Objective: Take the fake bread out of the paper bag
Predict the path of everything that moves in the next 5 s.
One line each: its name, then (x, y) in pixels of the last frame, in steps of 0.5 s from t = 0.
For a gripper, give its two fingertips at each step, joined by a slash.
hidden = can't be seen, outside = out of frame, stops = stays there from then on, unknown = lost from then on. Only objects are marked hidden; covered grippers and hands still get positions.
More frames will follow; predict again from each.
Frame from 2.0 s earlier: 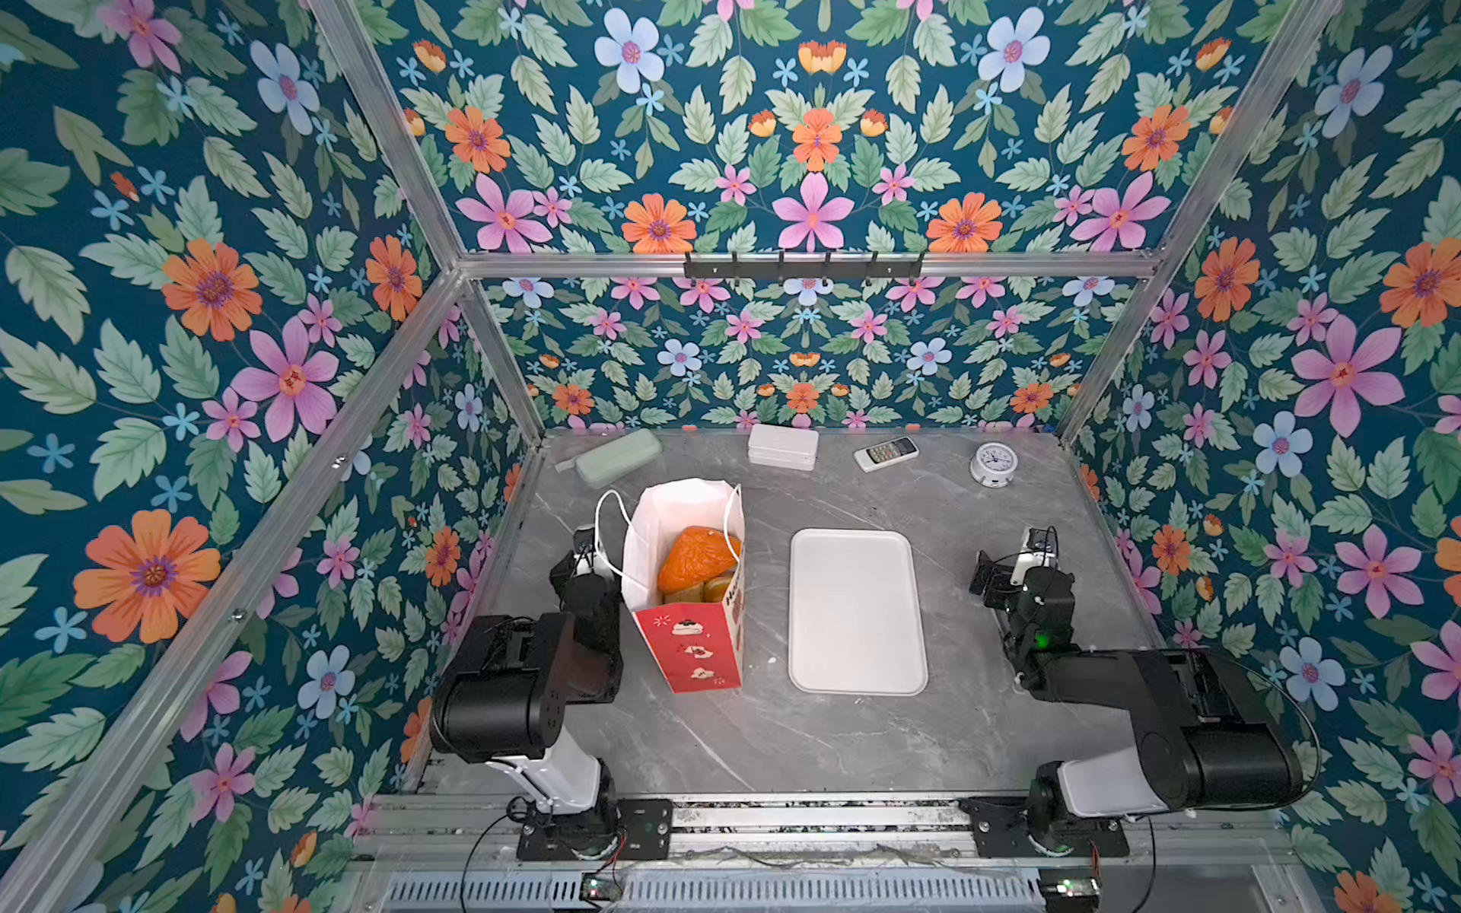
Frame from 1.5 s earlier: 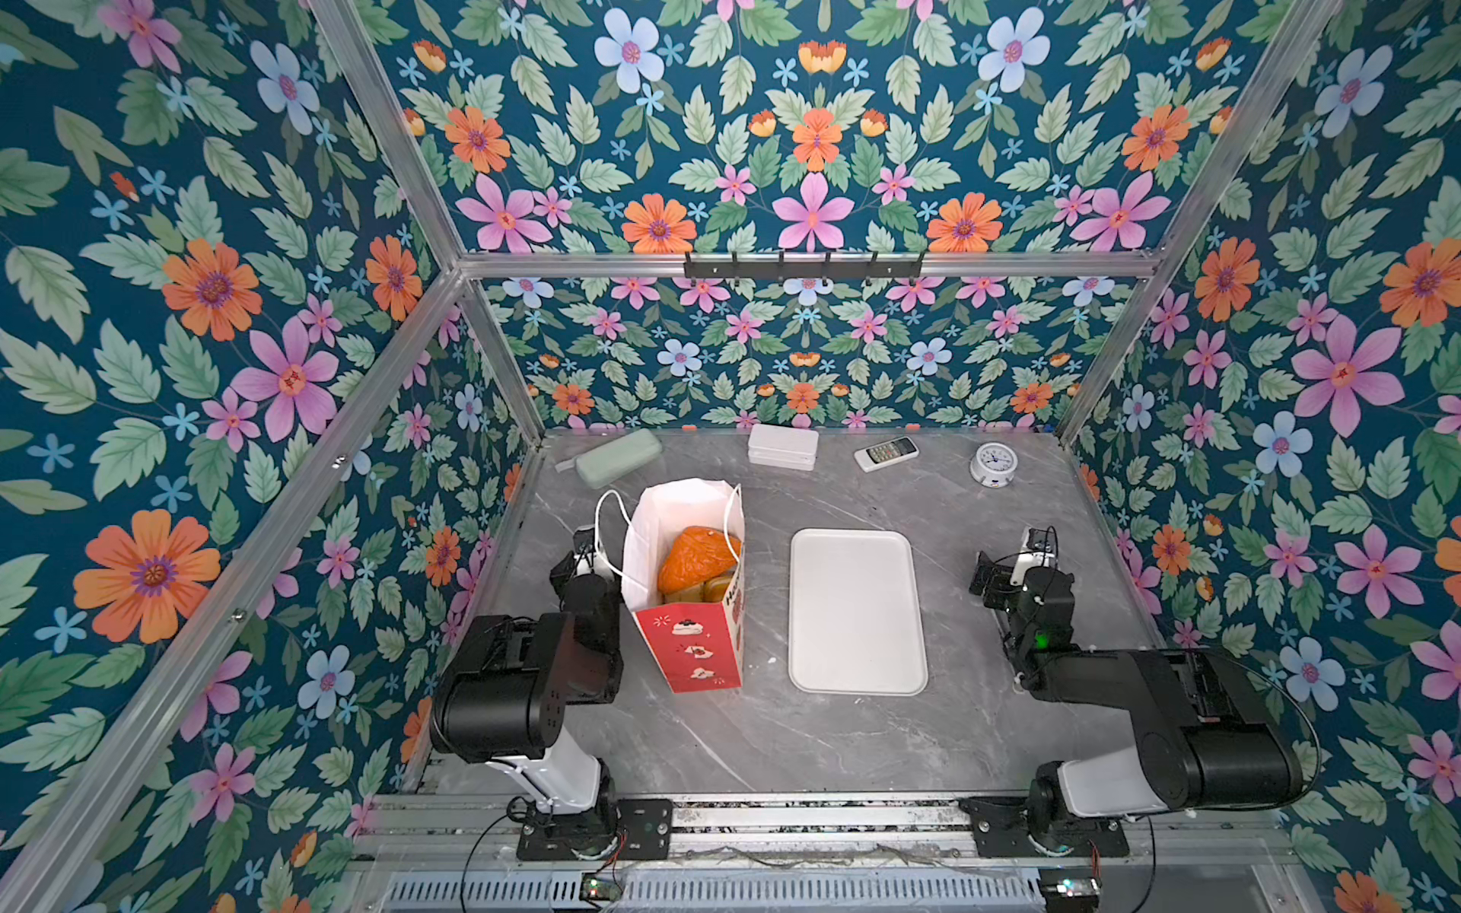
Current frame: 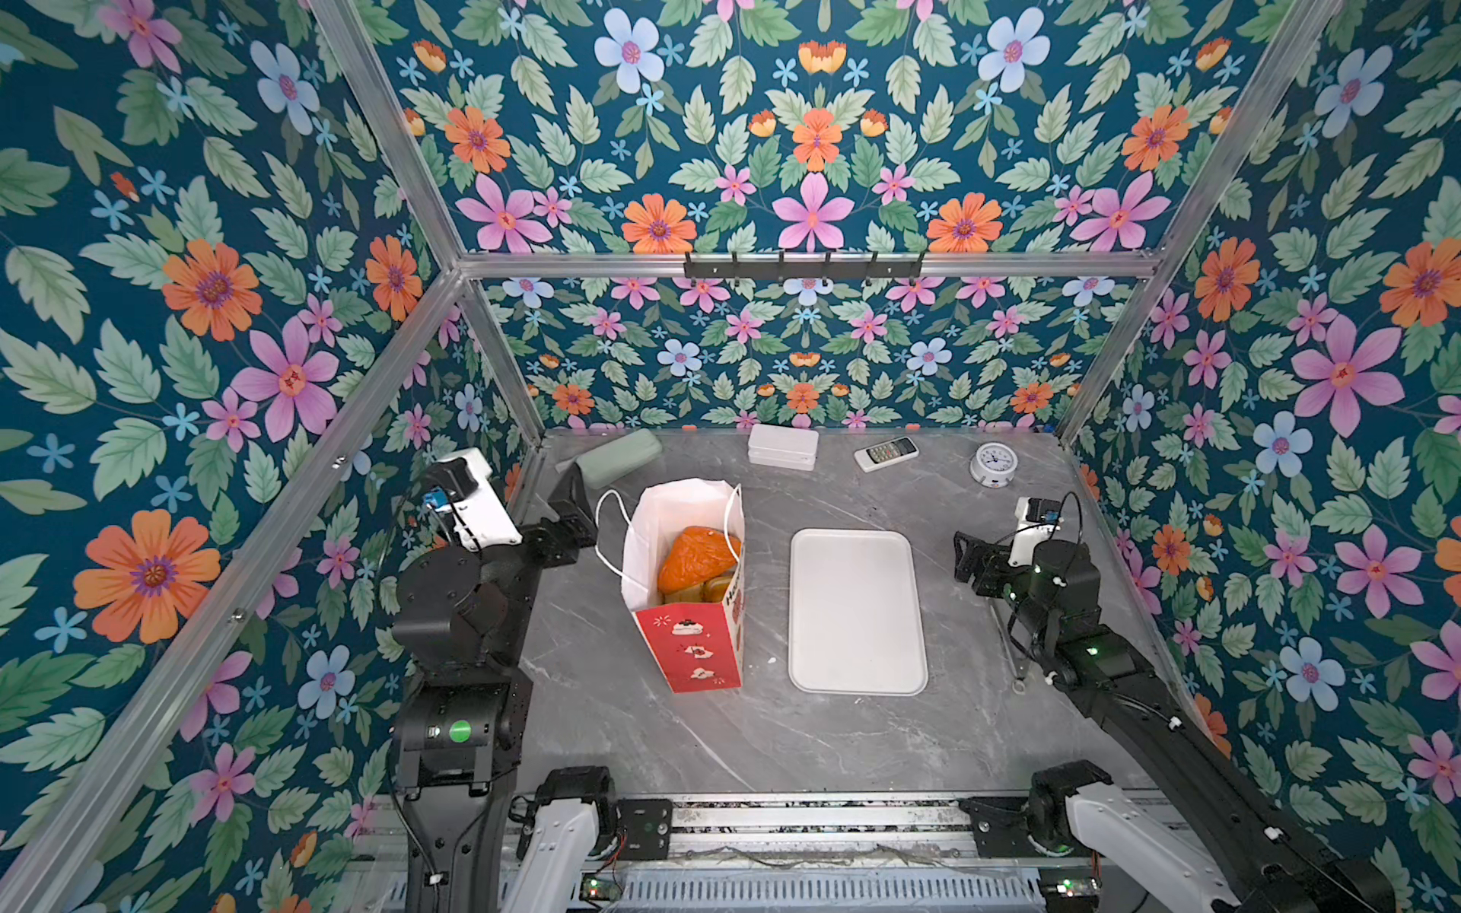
red and white paper bag: (687, 591) (687, 591) (689, 589) (667, 568) (657, 548) (675, 539) (685, 547) (673, 567) (675, 576) stops
triangular orange-brown bread: (696, 559) (696, 559) (700, 555) (675, 538) (655, 525) hidden hidden hidden hidden hidden hidden
oblong yellow bread: (717, 587) (717, 587) (721, 585) (684, 567) (655, 555) hidden hidden hidden hidden hidden hidden
left gripper: (573, 463)/(589, 530) (631, 543)/(638, 583) (638, 537)/(643, 557) (634, 509)/(640, 520) (650, 483)/(657, 490) (700, 465)/(707, 470) (757, 486)/(764, 490) (742, 532)/(749, 534) (730, 546)/(737, 549) stops
right gripper: (959, 536)/(1004, 548) (950, 554)/(996, 563) (948, 560)/(993, 569) (946, 561)/(992, 571) (944, 562)/(990, 572) (942, 565)/(987, 574) (944, 570)/(990, 578) (958, 590)/(1008, 595) (983, 612)/(1041, 625) (978, 618)/(1058, 641) (981, 622)/(1054, 645)

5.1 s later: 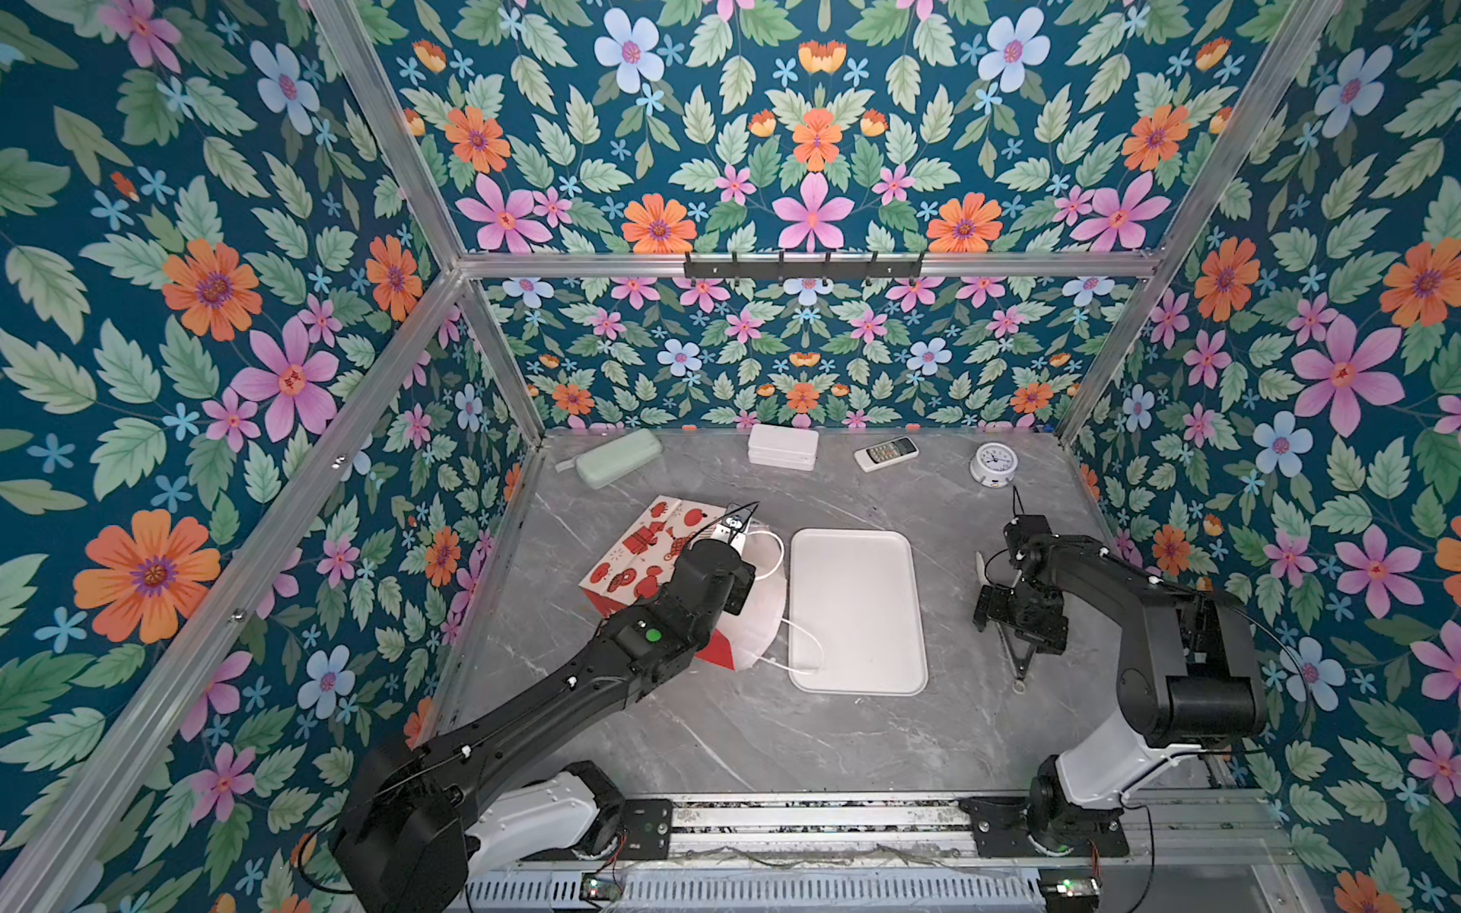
white-tipped metal tongs: (1004, 616) (994, 606) (973, 592) (971, 588) (975, 587) (937, 610) (874, 652) (823, 661) (790, 639) (781, 630) (778, 624)
right gripper: (982, 623)/(1052, 646) (984, 621)/(1014, 628) (961, 612)/(995, 612) (954, 608)/(998, 608) (965, 605)/(989, 605) (934, 630)/(953, 625) (880, 675)/(898, 662) (830, 676)/(846, 662) (790, 652)/(808, 639) (785, 651)/(806, 630) (781, 642)/(798, 621)

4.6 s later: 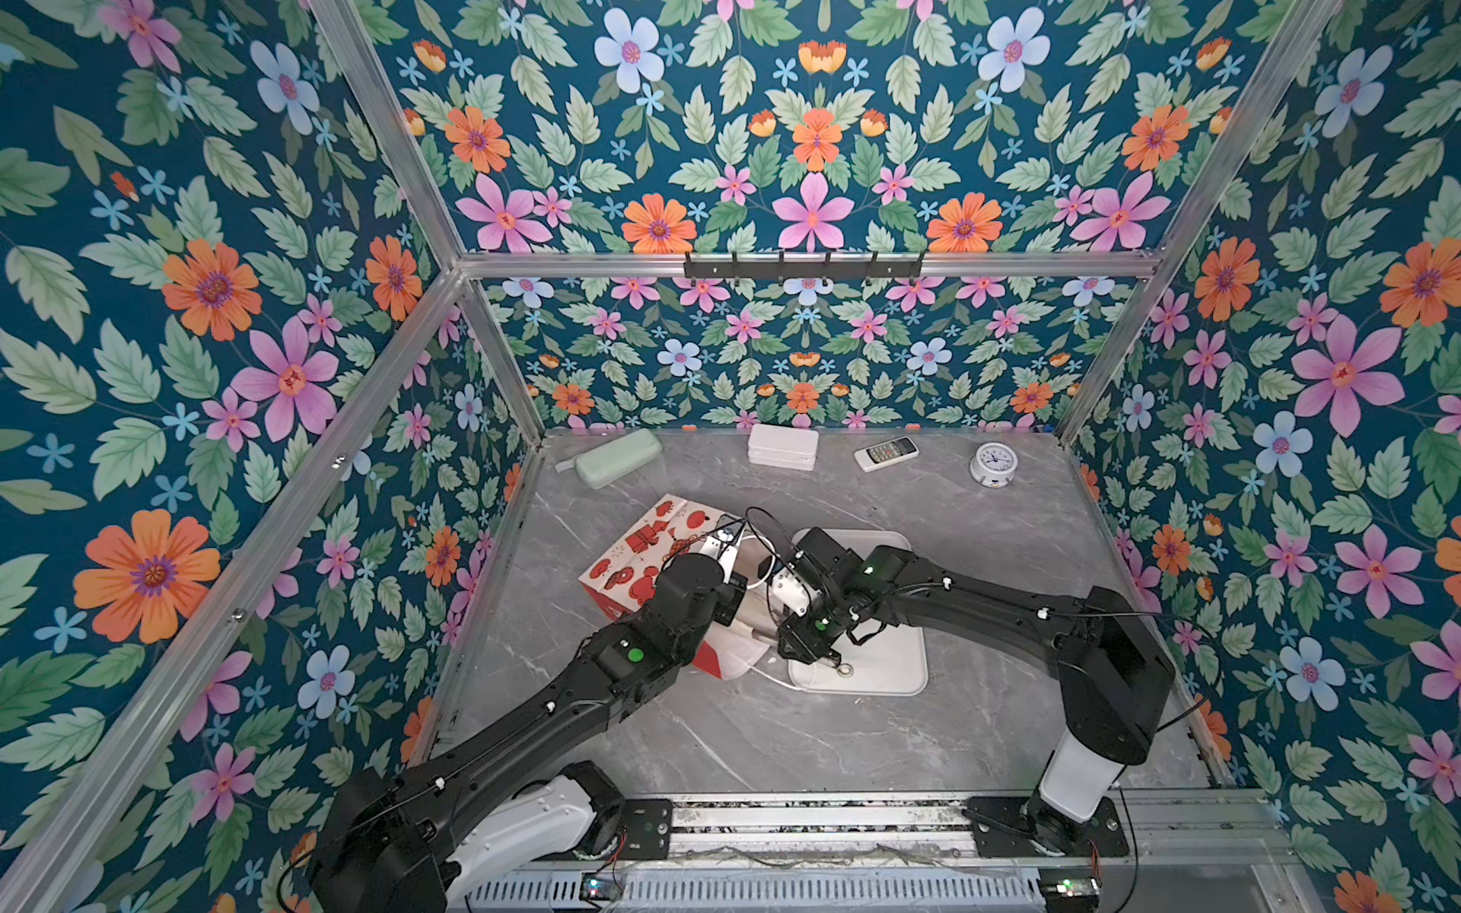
white-tipped metal tongs: (781, 628) (776, 622) (781, 621) (817, 629) (874, 643) (916, 645) (929, 634) (936, 632) (937, 637) (849, 634) (784, 609)
triangular orange-brown bread: hidden hidden hidden hidden hidden (842, 582) (877, 572) (885, 569) (888, 571) (888, 571) hidden
right gripper: (783, 648)/(804, 628) (780, 640)/(796, 619) (785, 636)/(798, 616) (822, 644)/(834, 626) (880, 660)/(893, 643) (920, 662)/(935, 648) (927, 649)/(946, 636) (931, 646)/(955, 631) (932, 651)/(956, 635) (849, 653)/(869, 632) (783, 625)/(801, 606)

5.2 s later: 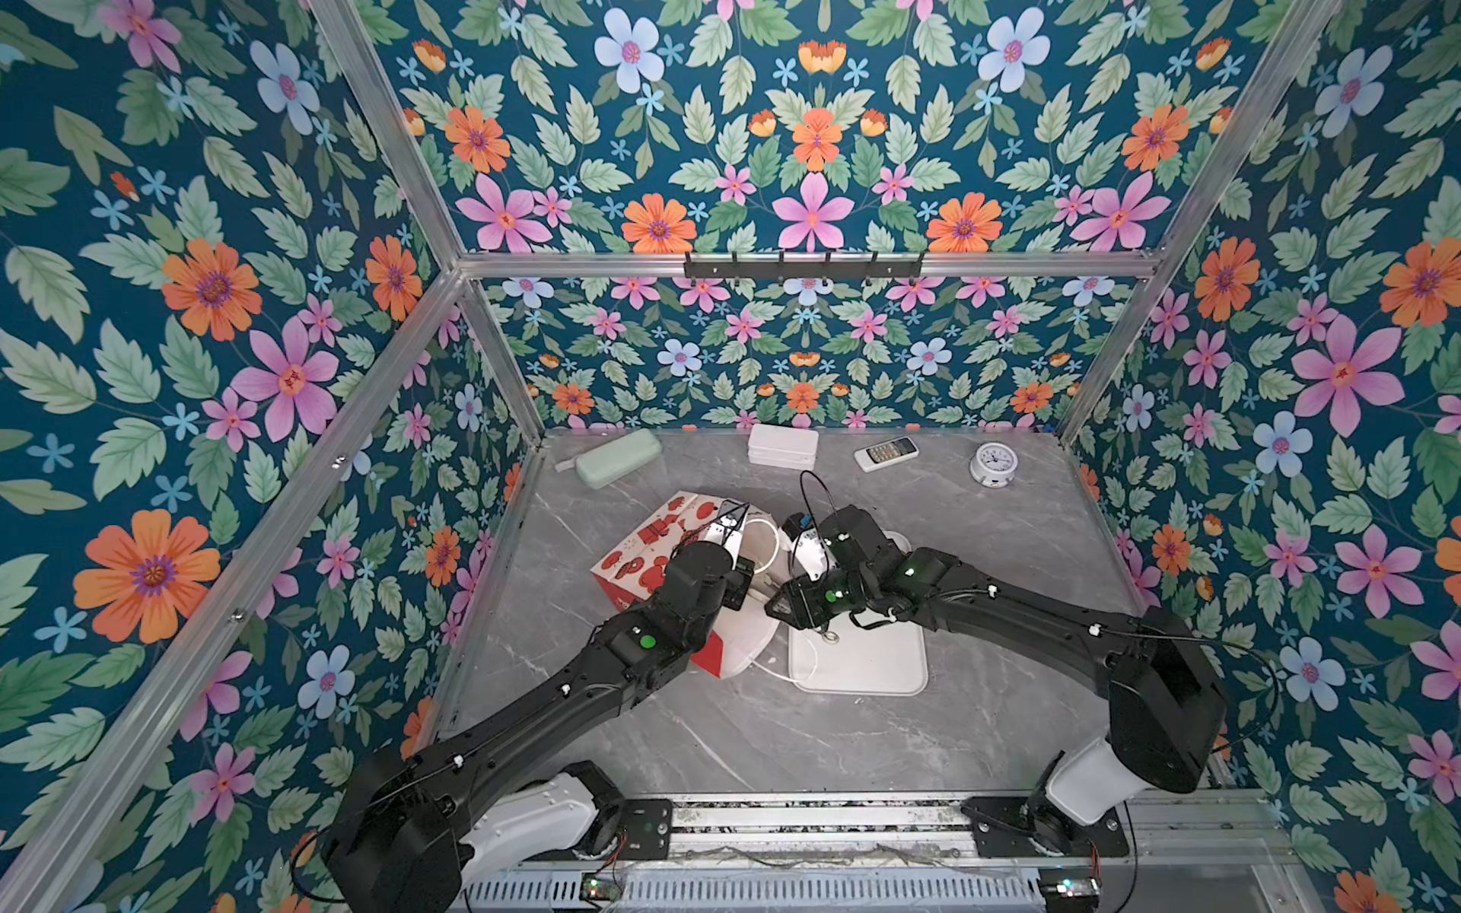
white-tipped metal tongs: (769, 598) (755, 591) (748, 591) (767, 600) (818, 623) (889, 642) (907, 627) (884, 601) stops
oblong yellow bread: hidden hidden hidden hidden (767, 582) (808, 579) (840, 565) (822, 551) stops
right gripper: (767, 612)/(785, 593) (753, 605)/(771, 587) (748, 607)/(764, 591) (767, 615)/(783, 600) (819, 638)/(835, 624) (888, 660)/(906, 647) (901, 644)/(921, 634) (879, 617)/(899, 608) (871, 607)/(893, 597) stops

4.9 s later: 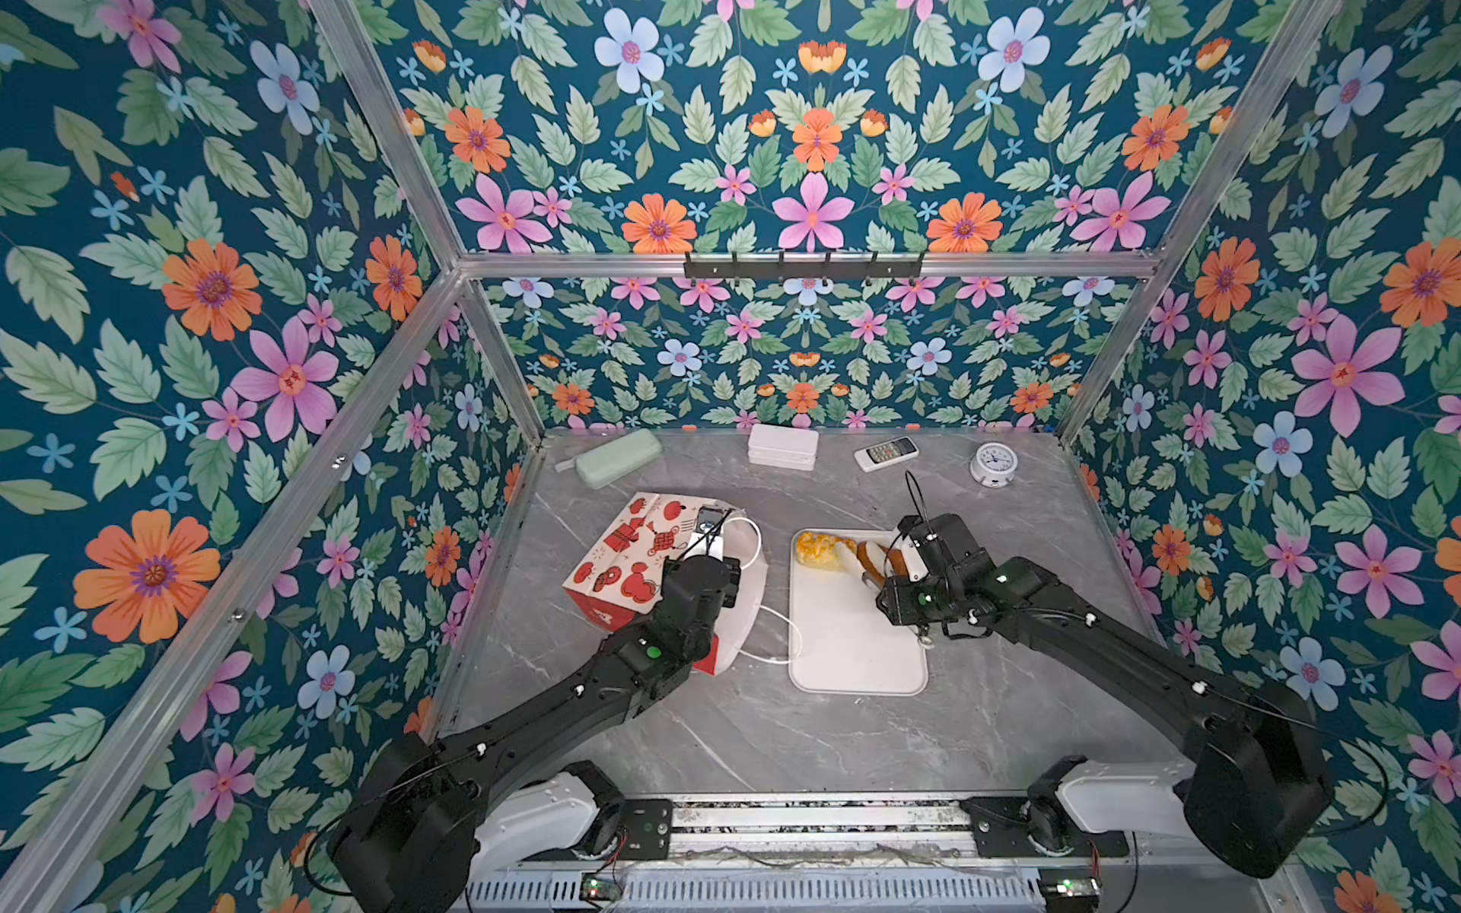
white-tipped metal tongs: (883, 589) (842, 620) (799, 637) (765, 624) (750, 617) (740, 614) (760, 615) (781, 616) stops
right gripper: (879, 605)/(904, 591) (842, 639)/(864, 620) (801, 654)/(821, 633) (766, 635)/(784, 617) (753, 629)/(771, 611) (745, 628)/(760, 609) (762, 629)/(778, 611) (782, 630)/(798, 613) stops

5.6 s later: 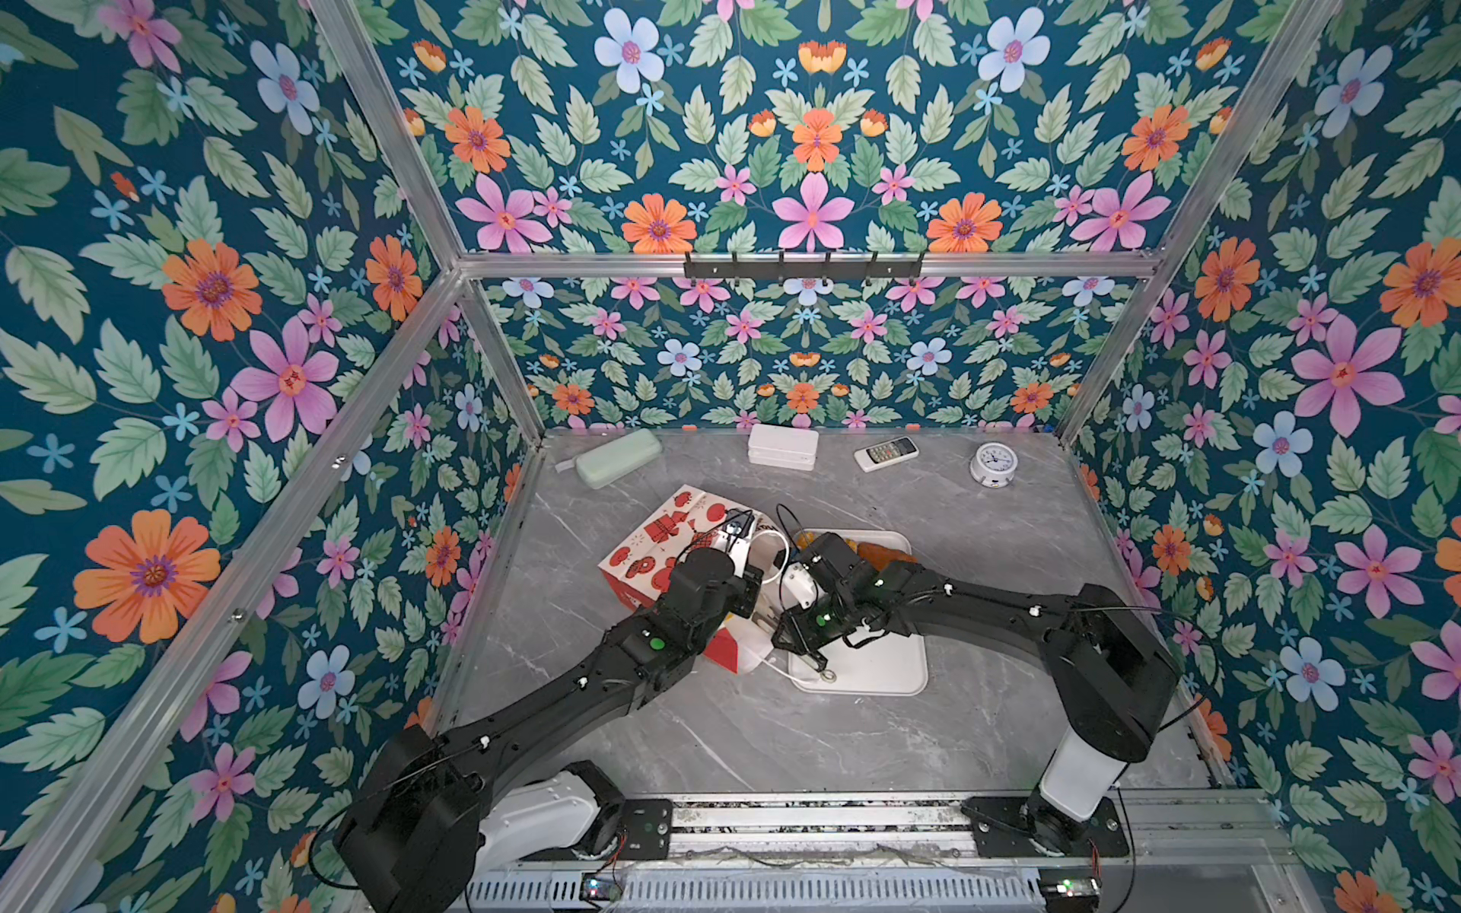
white-tipped metal tongs: (774, 628) (791, 626) (810, 632) (811, 633) (803, 636) (791, 633) (783, 630) (819, 640) (864, 649) (877, 644) (870, 637)
round yellow bun: hidden (731, 610) (733, 610) (733, 611) (733, 610) (733, 609) (733, 609) (767, 608) (815, 605) (839, 600) (836, 598)
right gripper: (774, 644)/(792, 628) (792, 644)/(811, 626) (812, 652)/(831, 630) (814, 653)/(832, 630) (809, 657)/(825, 632) (799, 651)/(814, 628) (792, 646)/(806, 627) (830, 658)/(844, 639) (874, 670)/(889, 652) (884, 667)/(901, 651) (874, 660)/(893, 644)

